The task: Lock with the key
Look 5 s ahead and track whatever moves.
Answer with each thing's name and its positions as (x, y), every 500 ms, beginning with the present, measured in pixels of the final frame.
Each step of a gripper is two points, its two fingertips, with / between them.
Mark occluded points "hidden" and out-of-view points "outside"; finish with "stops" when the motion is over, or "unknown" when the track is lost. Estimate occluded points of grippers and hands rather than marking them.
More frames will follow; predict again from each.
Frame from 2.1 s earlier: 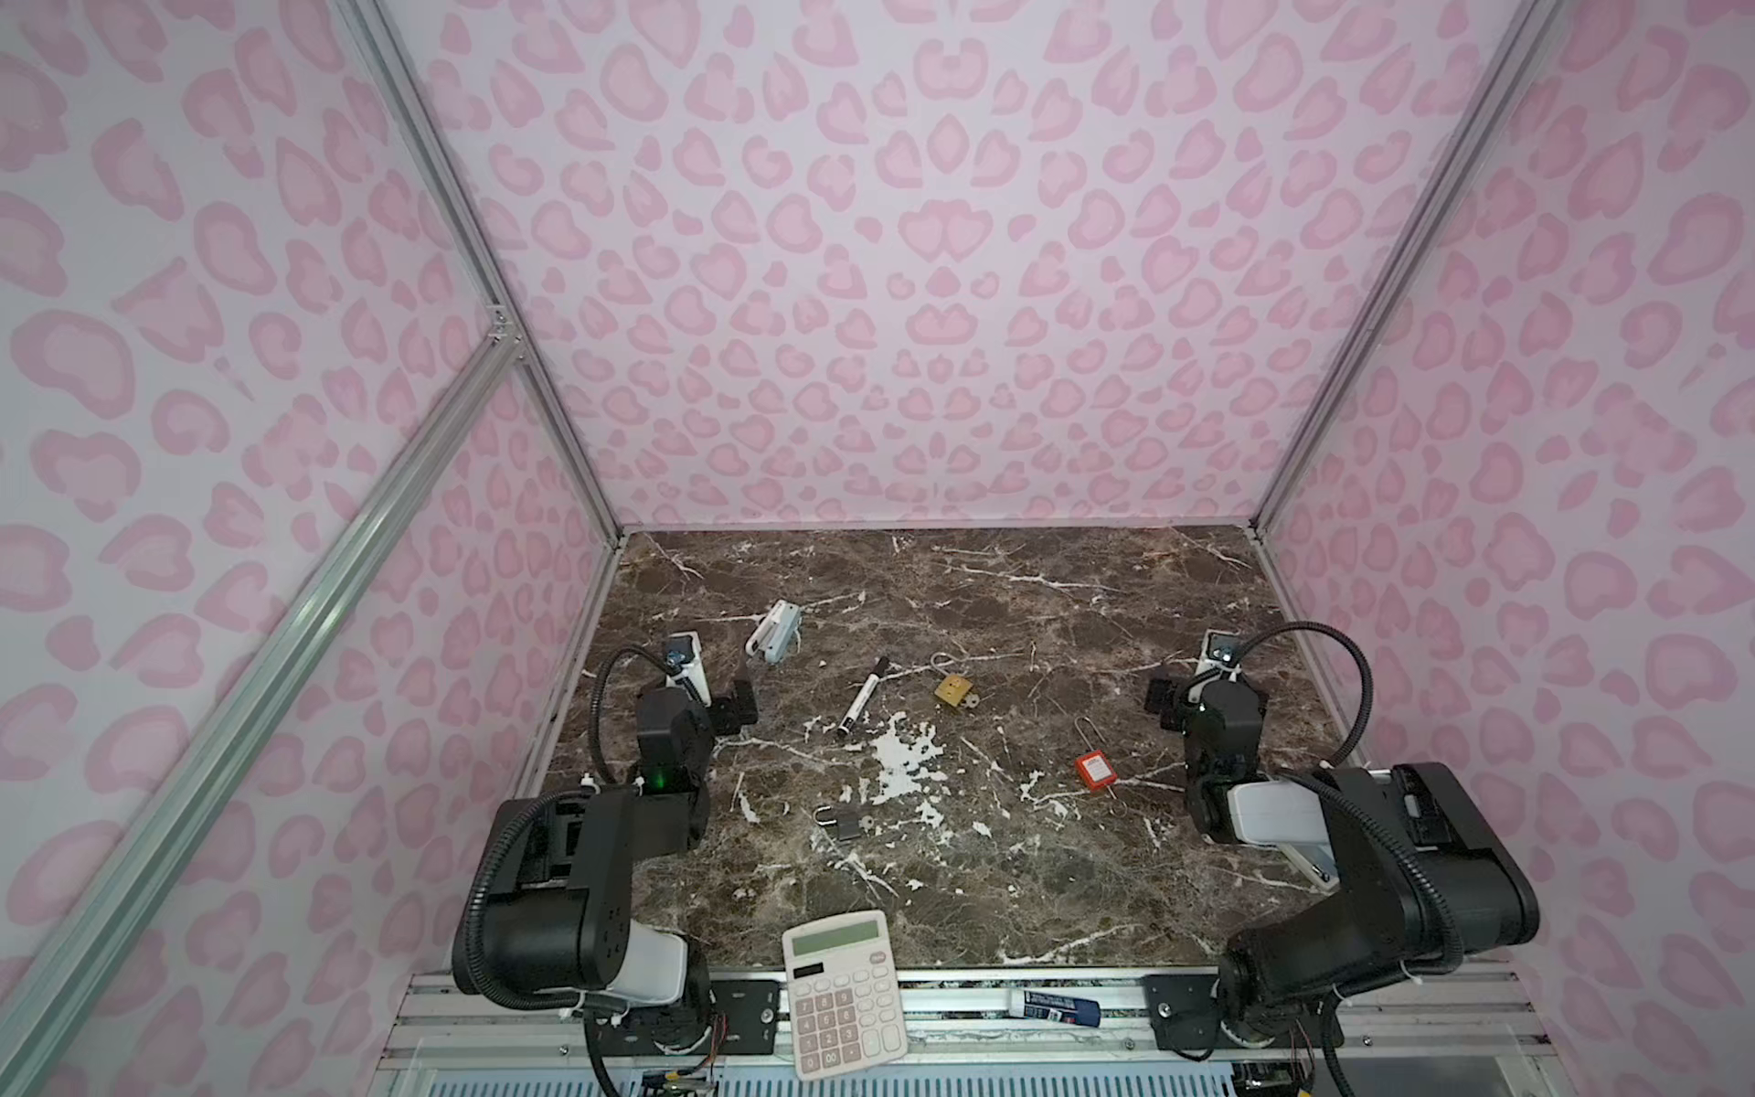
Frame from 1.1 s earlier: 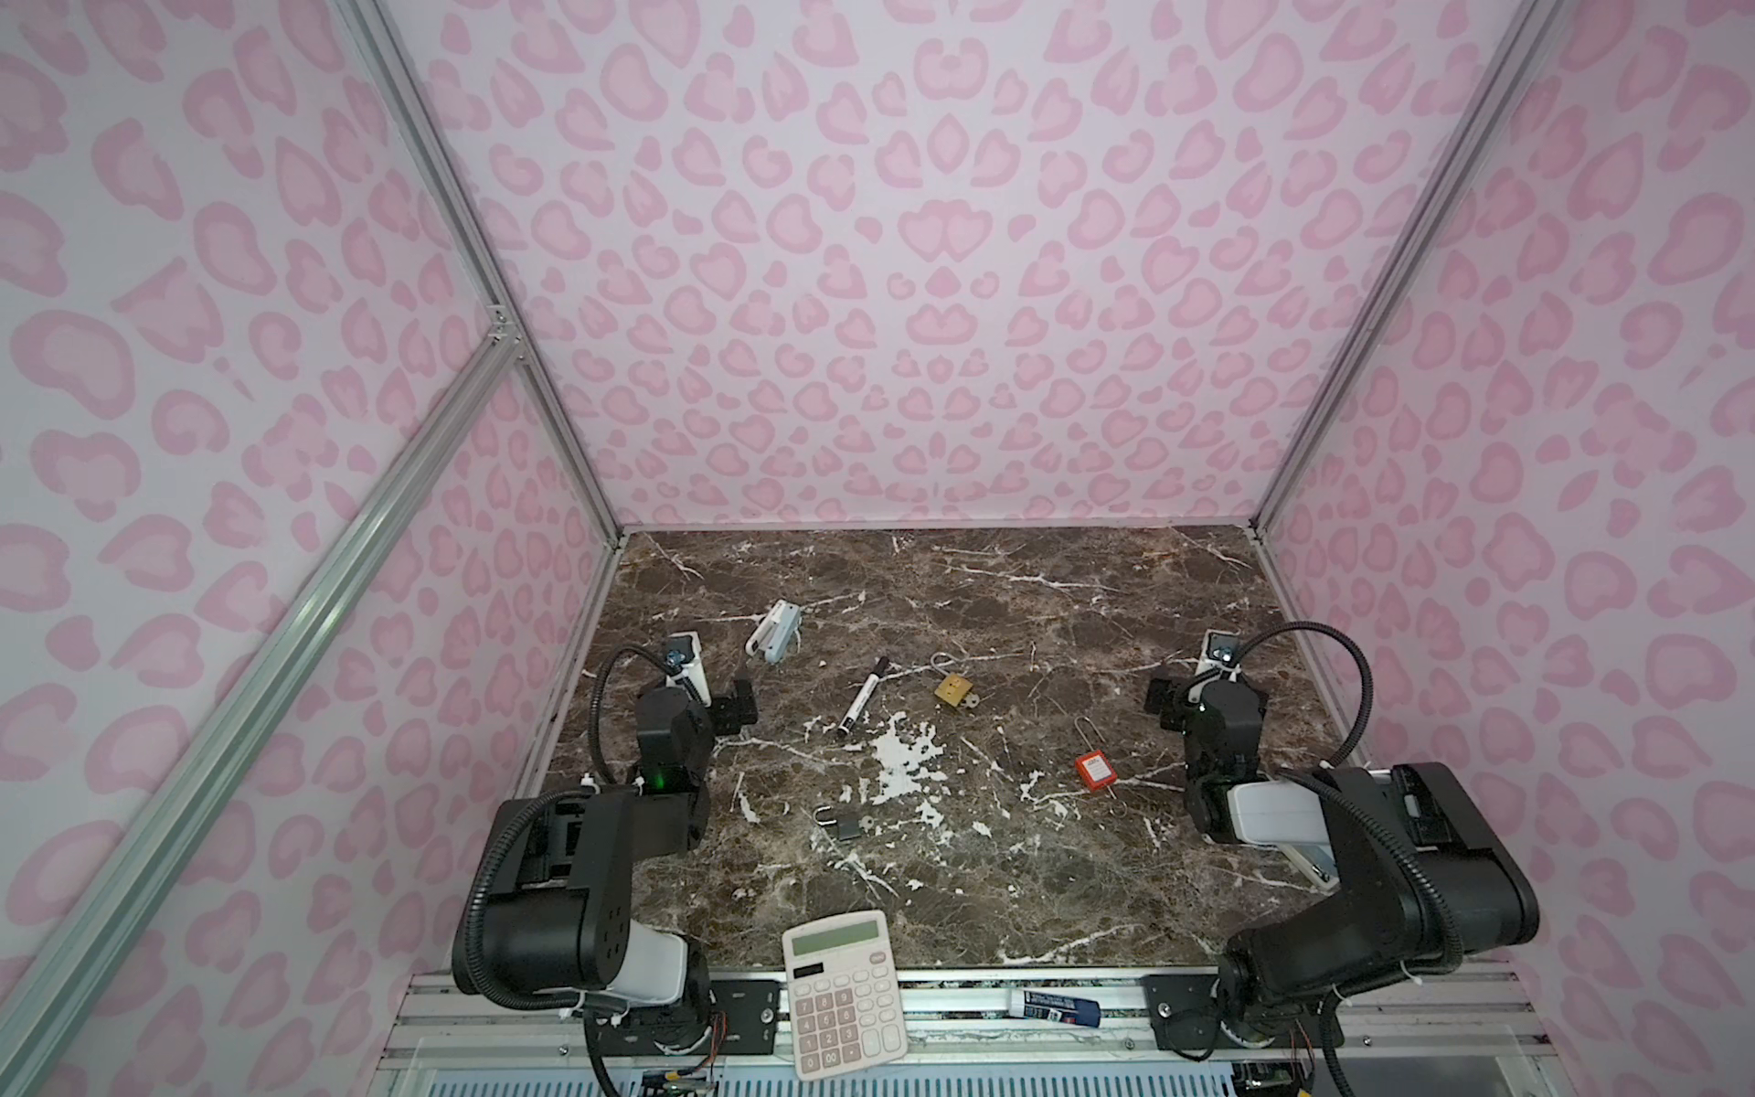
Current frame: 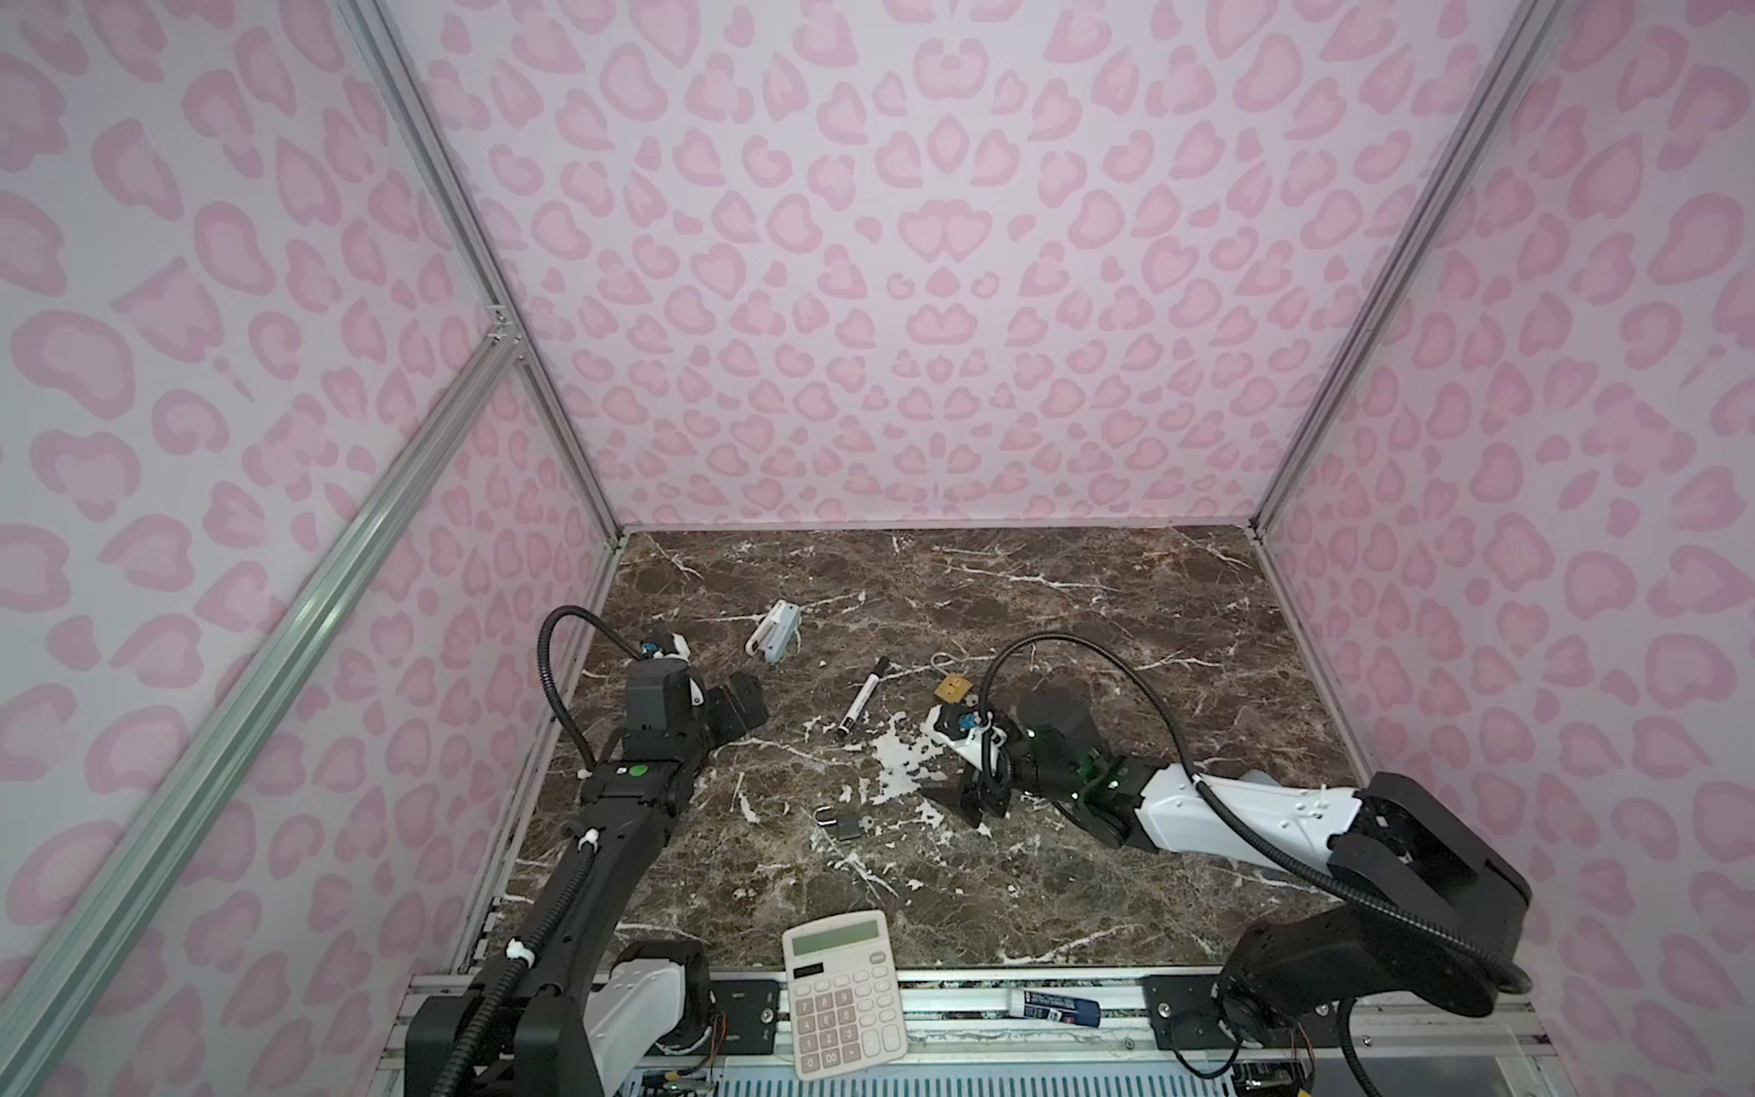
small dark padlock: (842, 823) (842, 823) (842, 823) (842, 823) (851, 777) (864, 708) (867, 695) (872, 688) (885, 658) (896, 587) (905, 554)
robot's left gripper: (696, 710)/(756, 682) (720, 744)/(771, 712) (733, 769)/(777, 735) (741, 777)/(780, 744) (762, 772)/(795, 742) (834, 714)/(860, 696) (867, 691)/(880, 683) (875, 686)/(879, 684) (879, 658)/(882, 656) (896, 578)/(898, 577) (906, 556)/(907, 554)
robot's right gripper: (921, 788)/(946, 724) (879, 836)/(878, 785) (860, 848)/(856, 806) (850, 839)/(848, 814) (864, 798)/(866, 778) (876, 715)/(882, 696) (878, 704)/(884, 685) (877, 704)/(882, 684) (903, 678)/(918, 640) (934, 591)/(945, 578) (931, 560)/(932, 559)

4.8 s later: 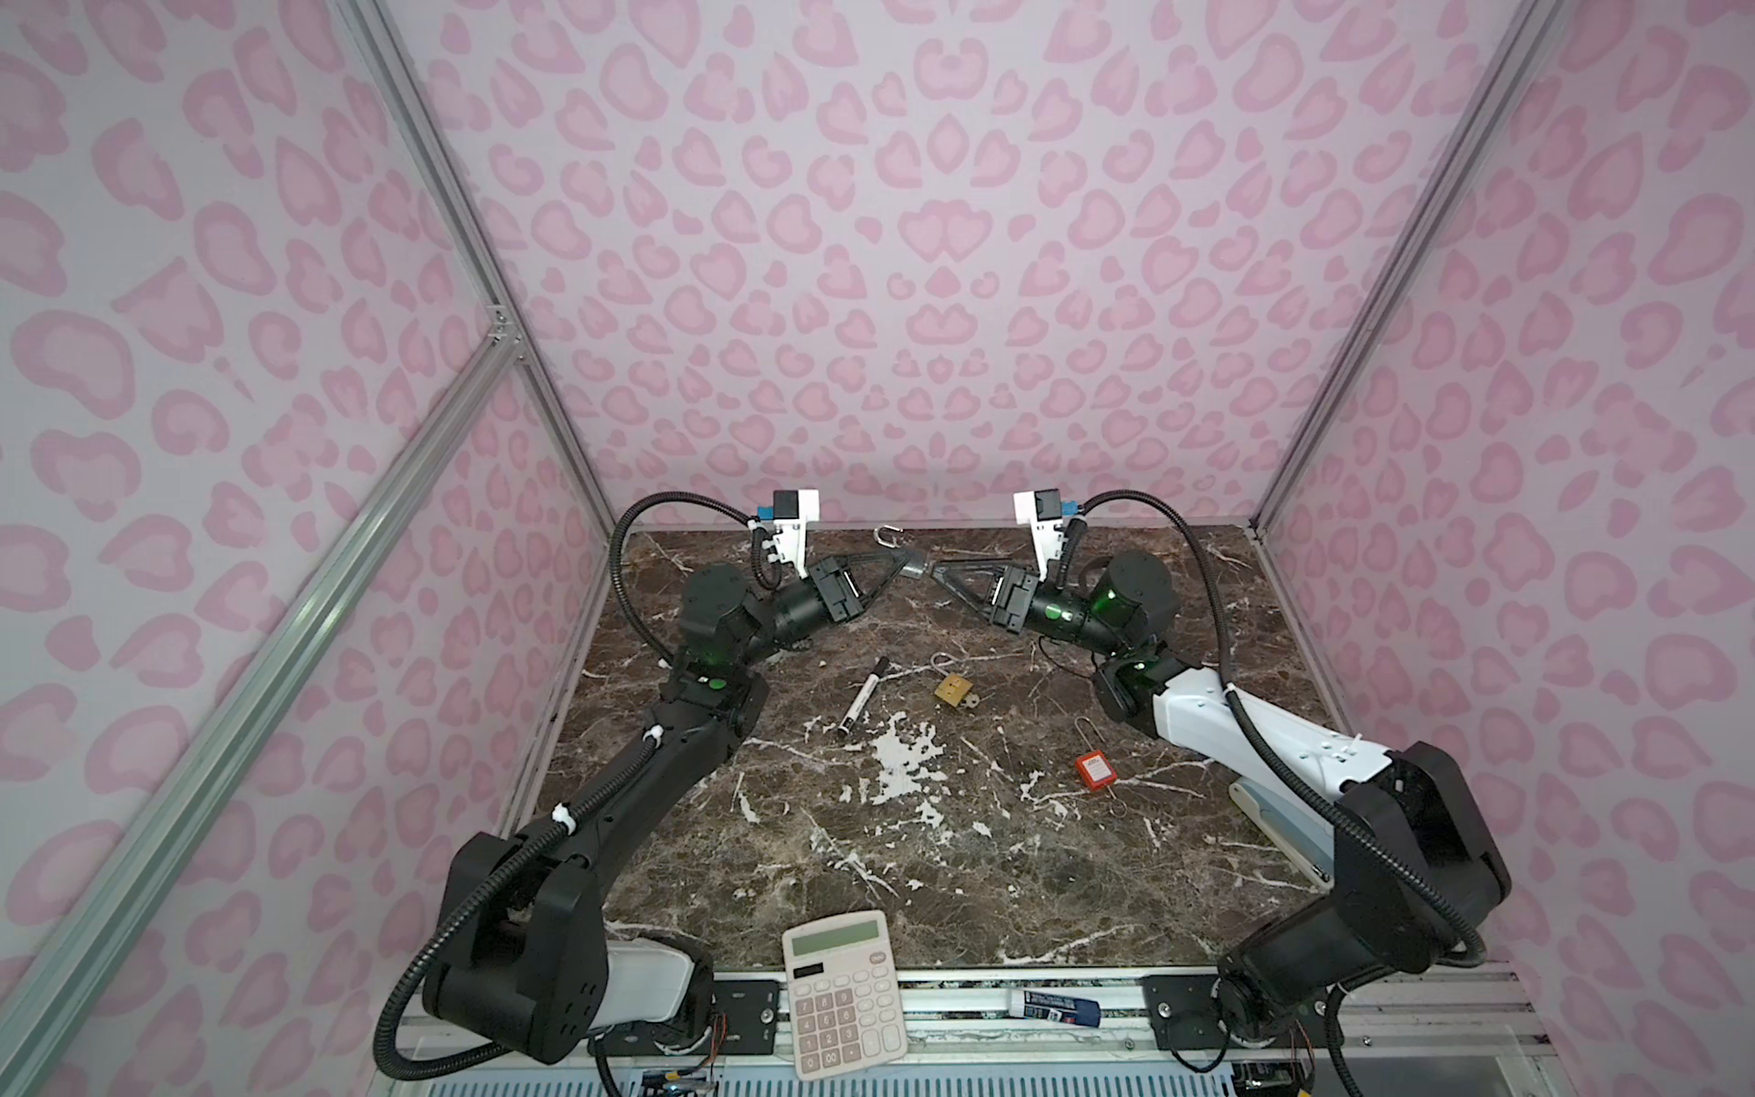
small dark padlock: (905, 554) (905, 554) (902, 554) (905, 557) (922, 579) (906, 605) (902, 604) (906, 593) (909, 583) stops
small silver key: (932, 568) (935, 568) (933, 568) (938, 570) (952, 590) (936, 611) (932, 609) (936, 594) (941, 585) stops
robot's right gripper: (934, 569)/(939, 566) (923, 556)/(922, 555) (916, 561)/(916, 561) (924, 557)/(924, 557) (935, 588)/(936, 588) (915, 612)/(916, 610) (914, 609)/(915, 607) (920, 590)/(921, 589) (926, 577)/(927, 576) stops

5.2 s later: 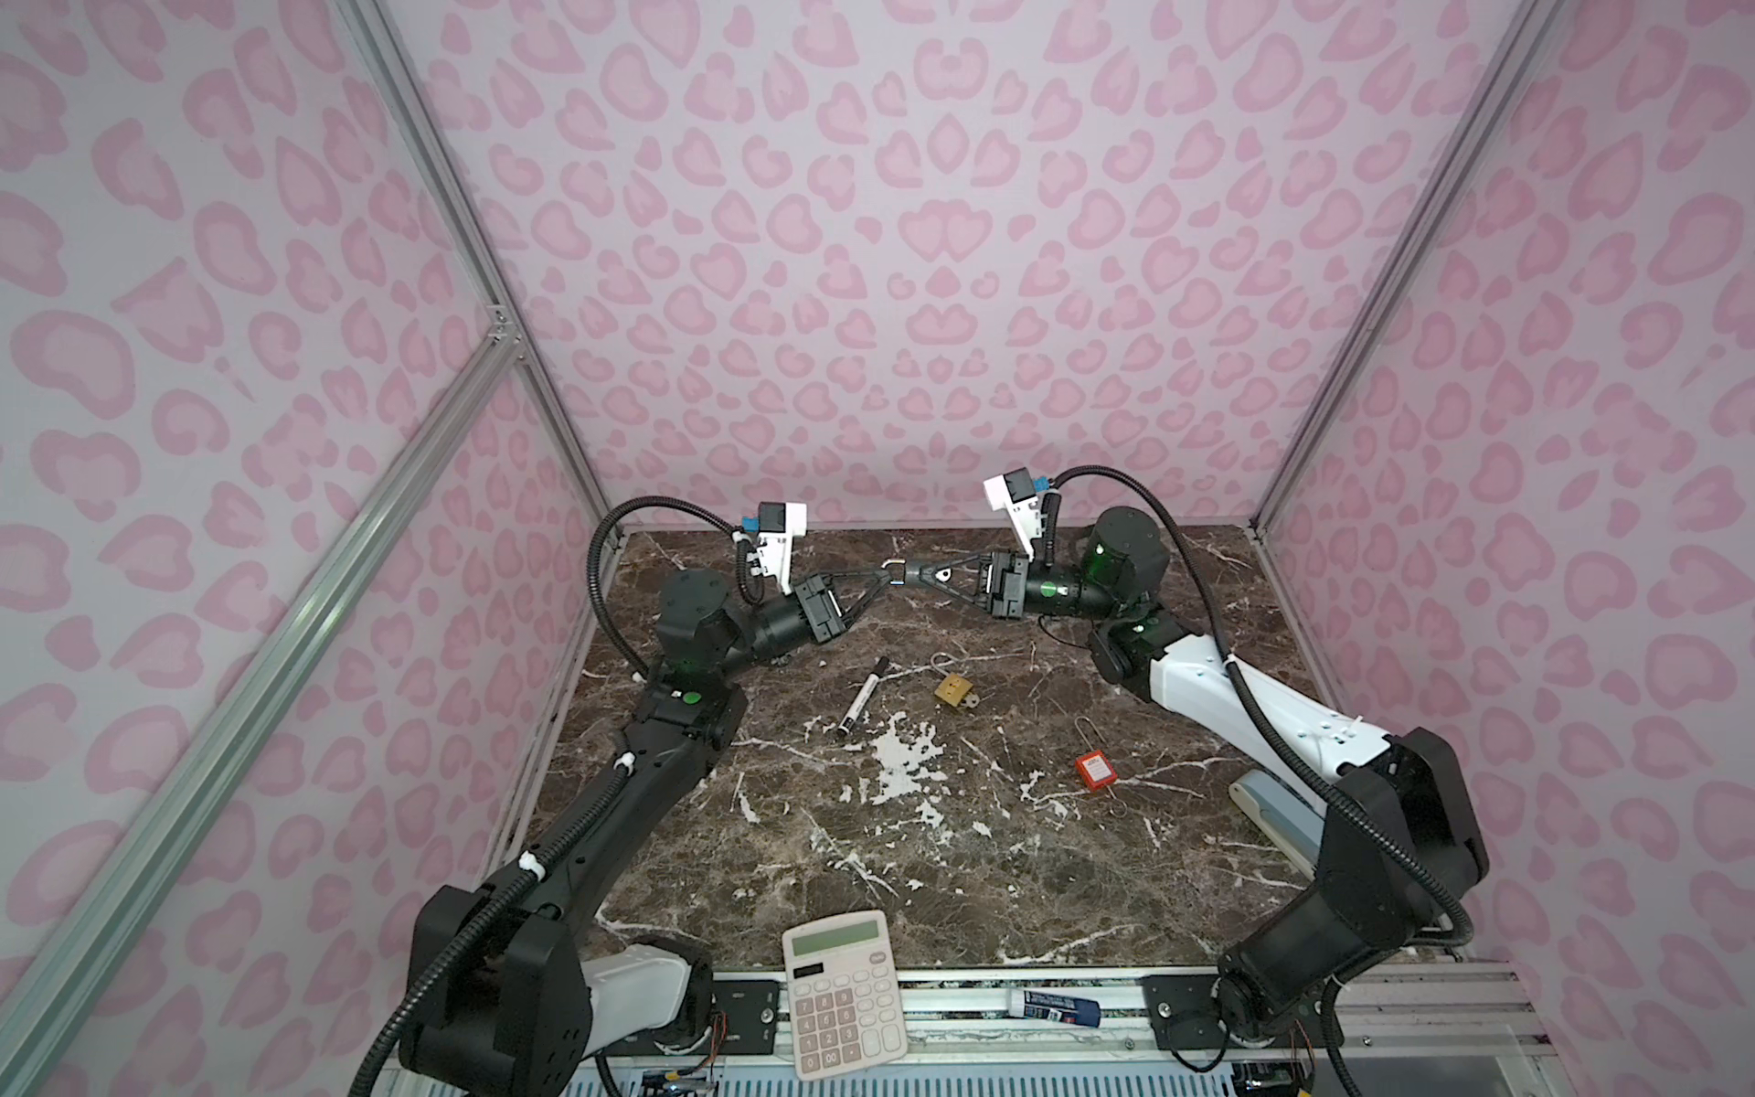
small dark padlock: (905, 573) (902, 581) (910, 587) (909, 588) (908, 590) (905, 599) (895, 652) (890, 749) (902, 777) stops
small silver key: (938, 573) (932, 581) (941, 590) (939, 591) (939, 592) (946, 595) (962, 603) hidden hidden hidden hidden
robot's left gripper: (892, 577)/(892, 577) (885, 581)/(885, 581) (887, 583)/(888, 583) (888, 583)/(888, 583) (888, 583)/(888, 582) (885, 582)/(885, 582) (886, 658)/(887, 658) (883, 735)/(884, 736) (908, 767)/(909, 768) stops
robot's right gripper: (920, 574)/(920, 574) (916, 579)/(917, 579) (929, 588)/(929, 585) (938, 585)/(938, 583) (940, 586)/(940, 586) (958, 589)/(958, 589) (982, 612)/(983, 612) (1010, 640)/(1011, 640) stops

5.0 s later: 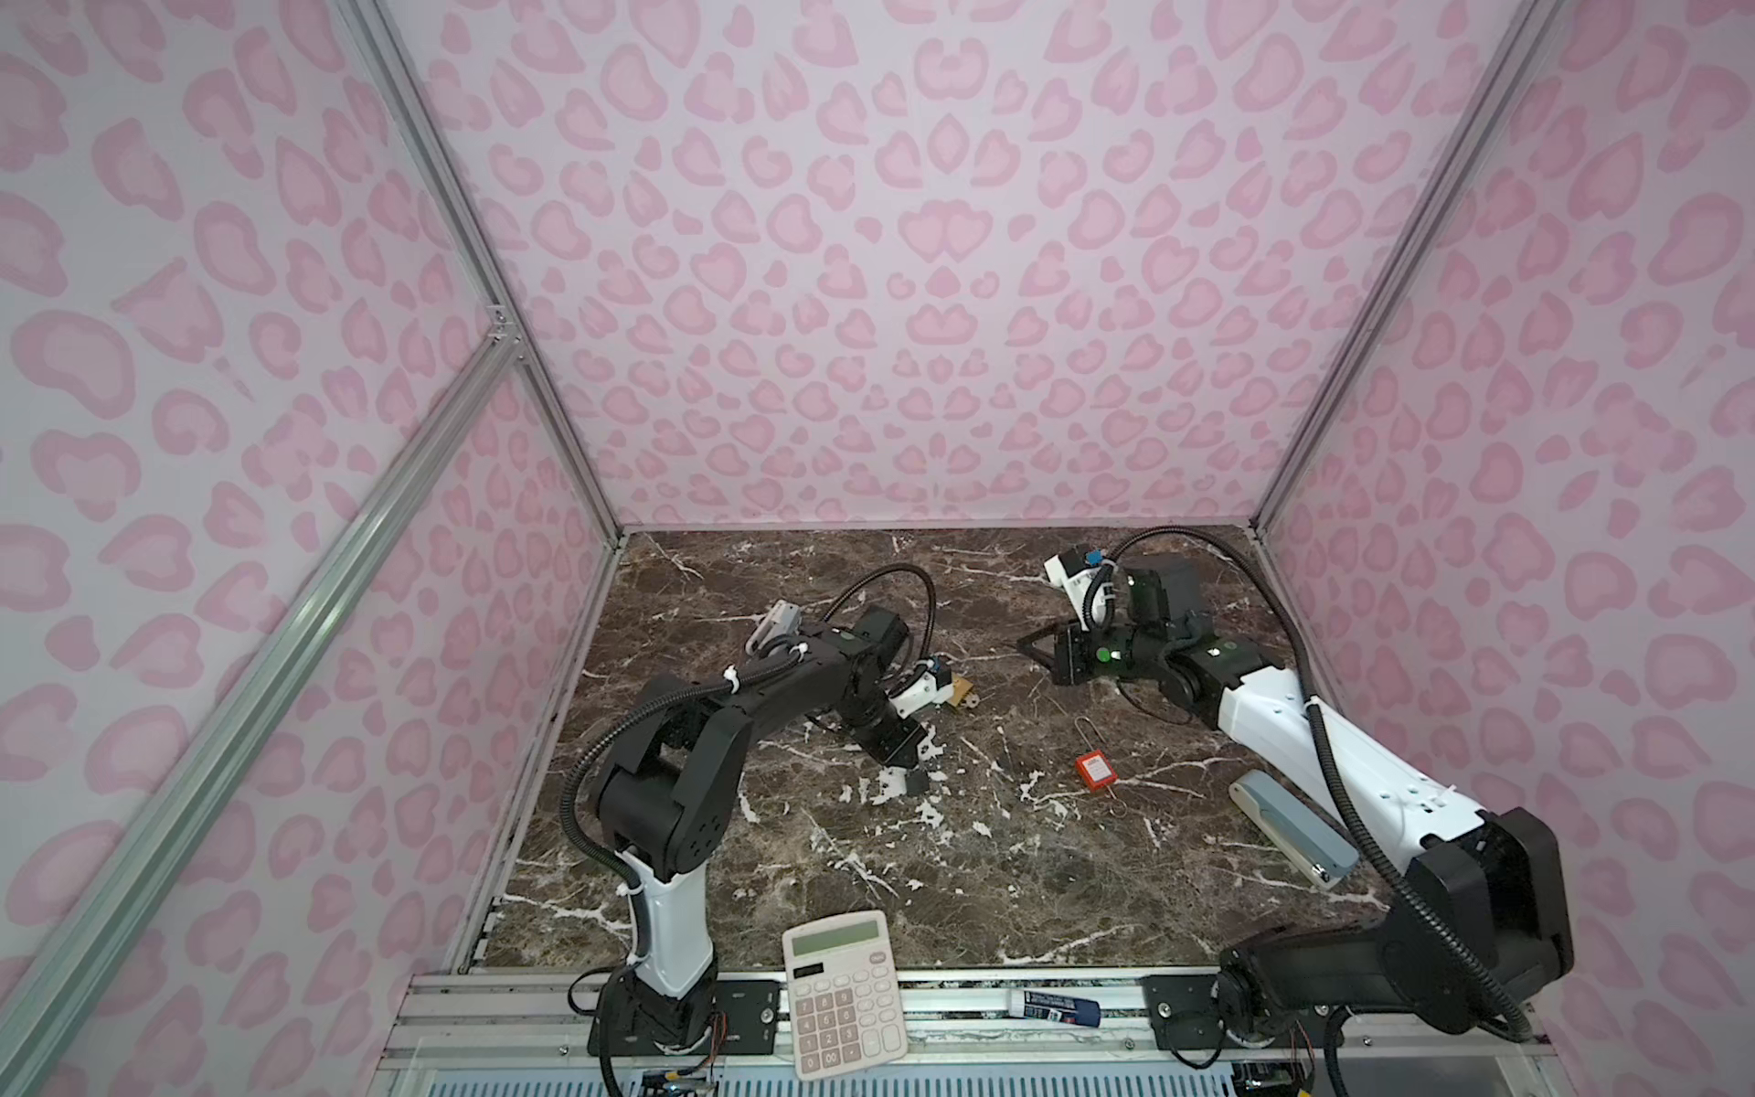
robot's left gripper: (912, 764)/(914, 765) (909, 756)/(917, 763) (909, 734)/(922, 744) (897, 710)/(918, 719) (884, 728)/(906, 735) stops
robot's right gripper: (1019, 644)/(1020, 644) (1021, 650)/(1022, 650) (1022, 695)/(1023, 695) (992, 755)/(993, 756) (963, 765)/(963, 766) (953, 768)/(954, 769) (946, 763)/(957, 781) (944, 759)/(960, 785) (936, 760)/(950, 785) (948, 708)/(967, 728) (956, 698)/(992, 687)

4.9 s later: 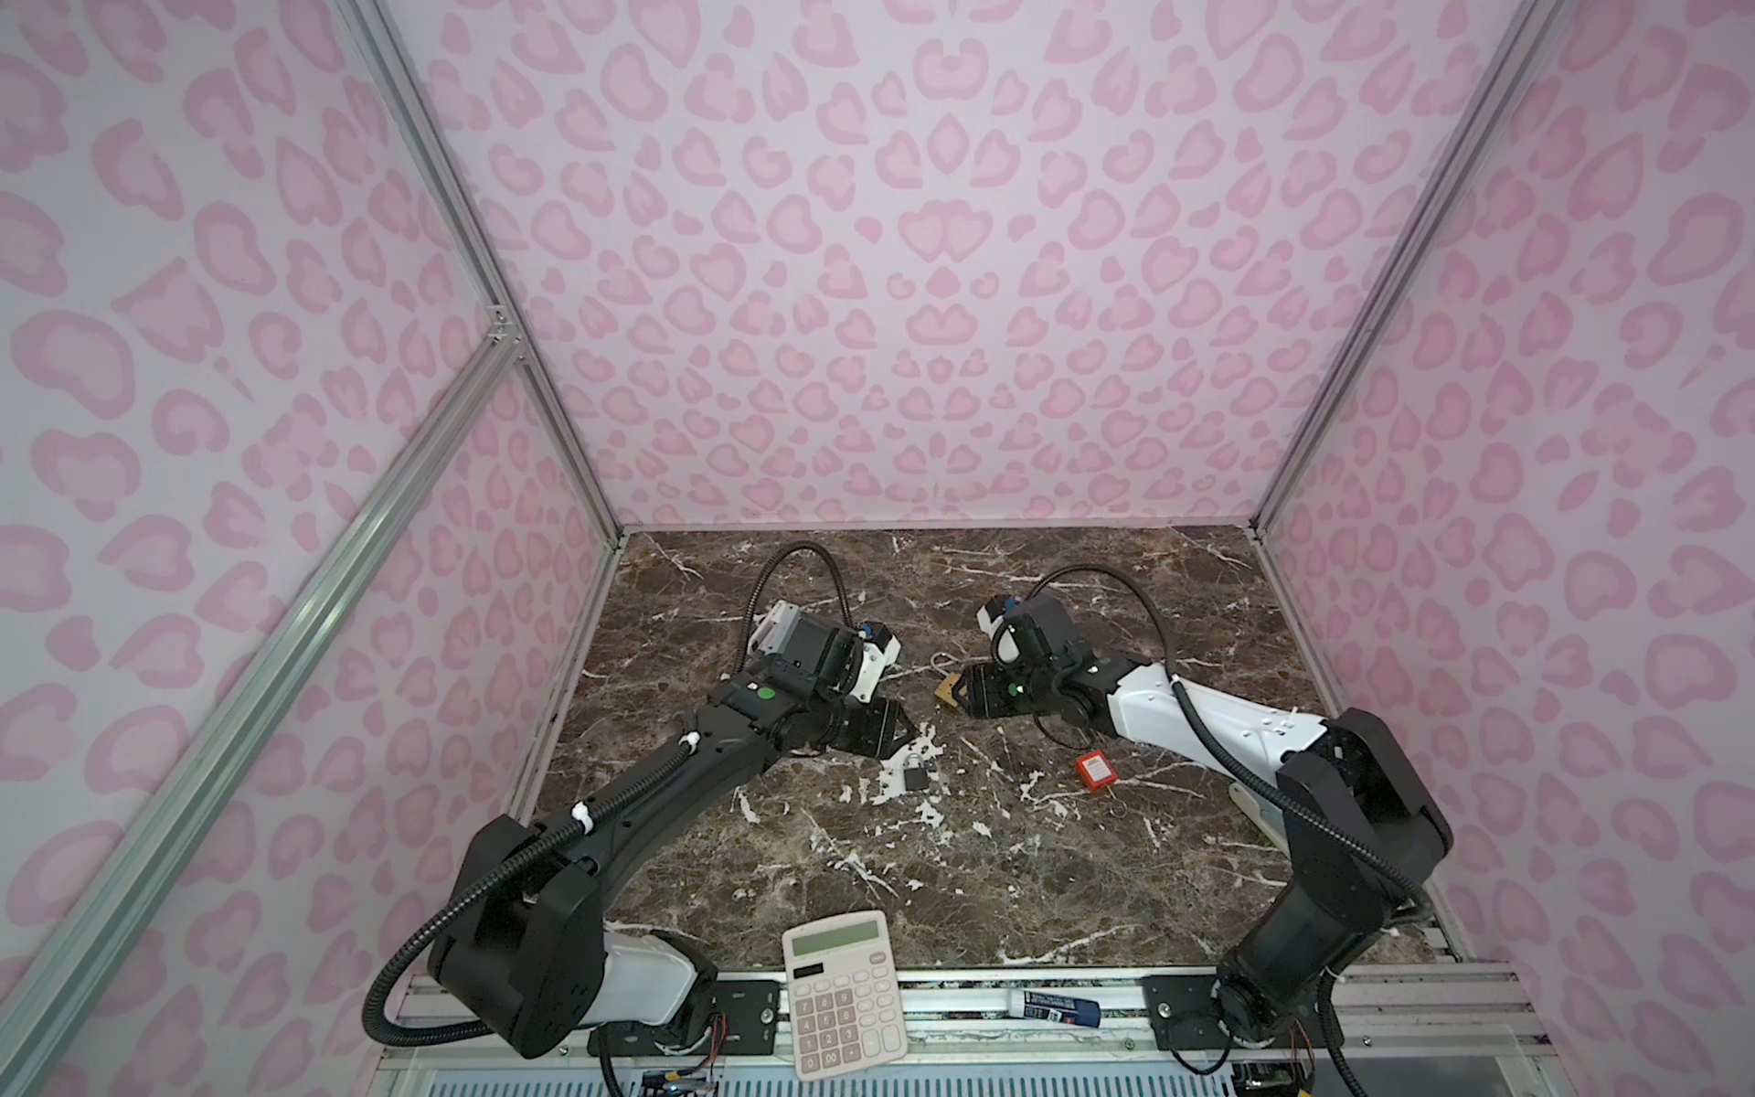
brass padlock: (952, 688) (952, 688) (952, 688) (952, 688) (952, 688) (952, 684) (954, 679) (950, 673) (944, 670) (944, 639) (918, 543)
robot's left gripper: (889, 727)/(913, 732) (888, 724)/(912, 728) (887, 732)/(910, 733) (887, 732)/(910, 732) (886, 732)/(909, 731) (893, 719)/(913, 713) (917, 690)/(936, 680) (933, 674)/(949, 662) (942, 666)/(947, 662) (934, 635)/(939, 632) (914, 533)/(917, 531)
robot's right gripper: (954, 692)/(991, 687) (953, 706)/(986, 680) (950, 710)/(979, 684) (946, 702)/(968, 682) (948, 701)/(966, 683) (951, 702)/(970, 685) (950, 691)/(969, 676) (944, 683)/(963, 669) (933, 681)/(951, 666) (954, 646)/(983, 627) (986, 542)/(999, 545)

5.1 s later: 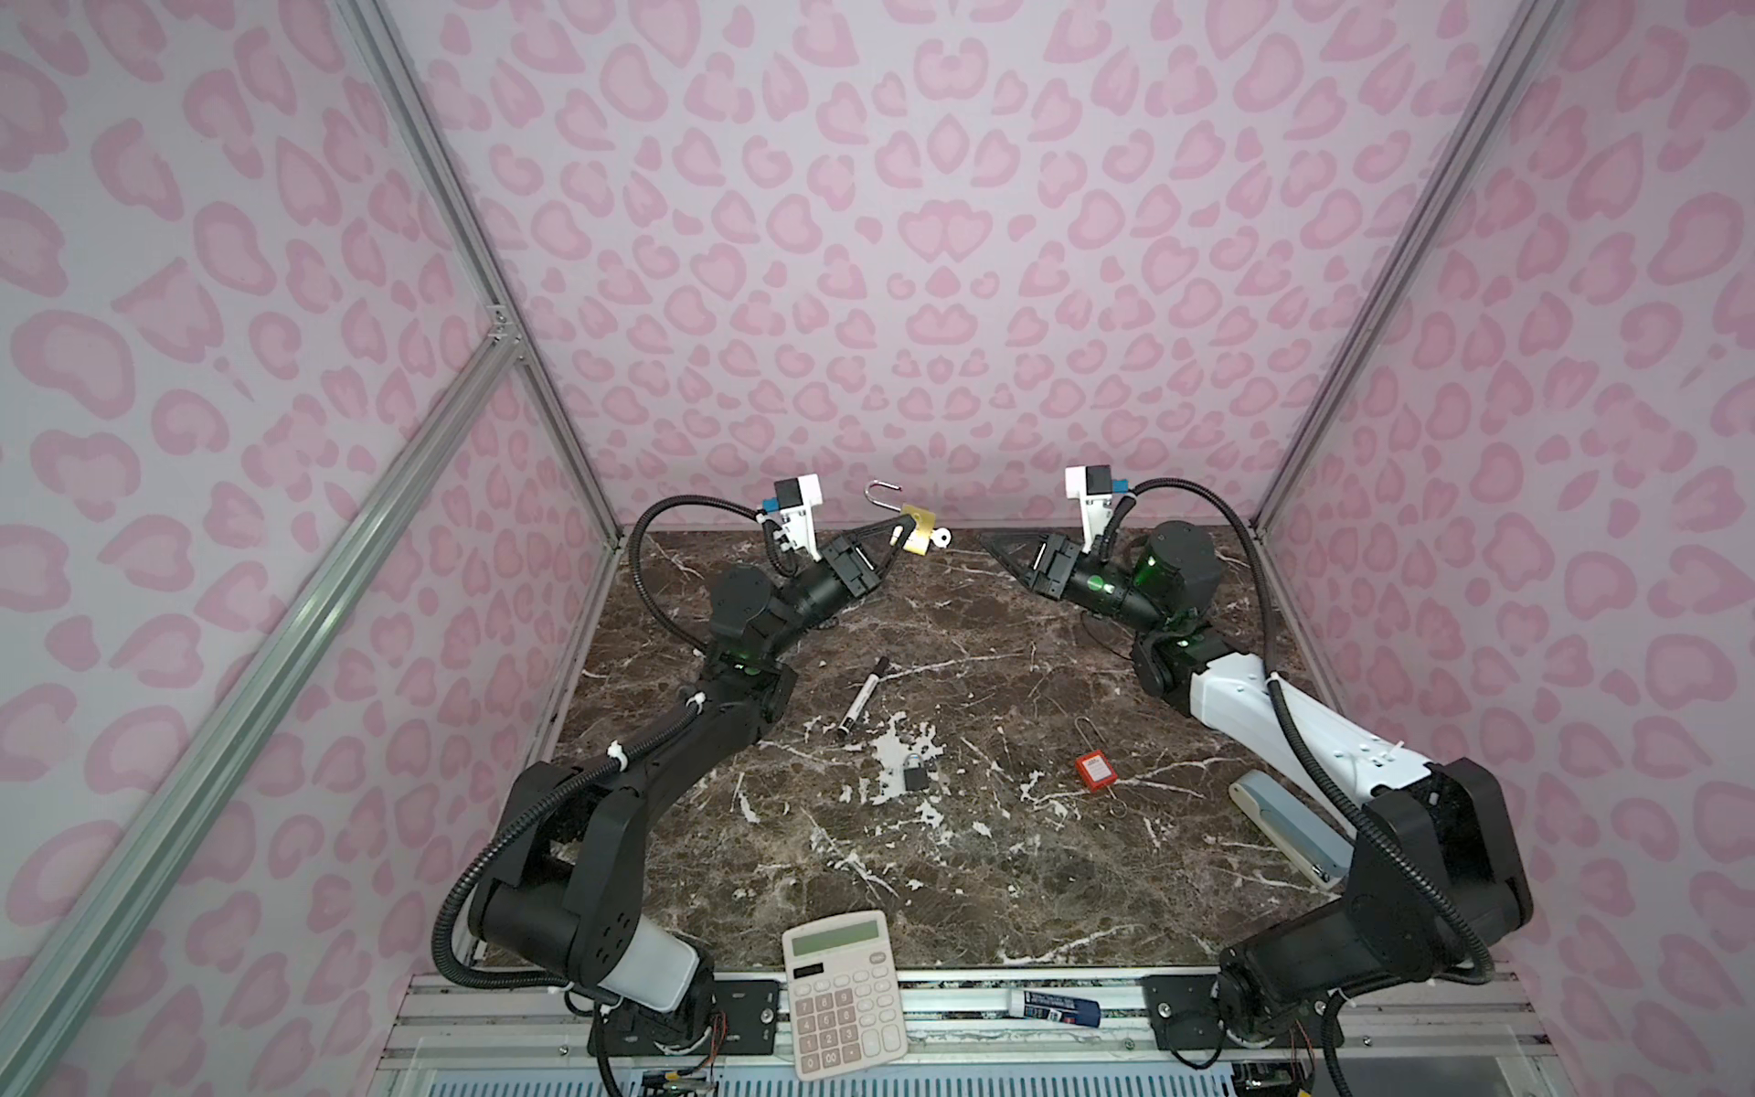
robot's left gripper: (910, 522)/(912, 521) (901, 501)/(901, 500) (901, 500)/(900, 499) (902, 506)/(901, 505) (900, 507)/(899, 505) (857, 509)/(857, 507) (862, 511)/(864, 509) (865, 515)/(867, 513) stops
robot's right gripper: (981, 535)/(990, 540) (939, 508)/(938, 512) (911, 507)/(911, 510) (908, 511)/(909, 512) (906, 512)/(906, 513) (936, 522)/(936, 522) (921, 559)/(923, 559) (917, 557)/(918, 556) (925, 538)/(925, 537) stops

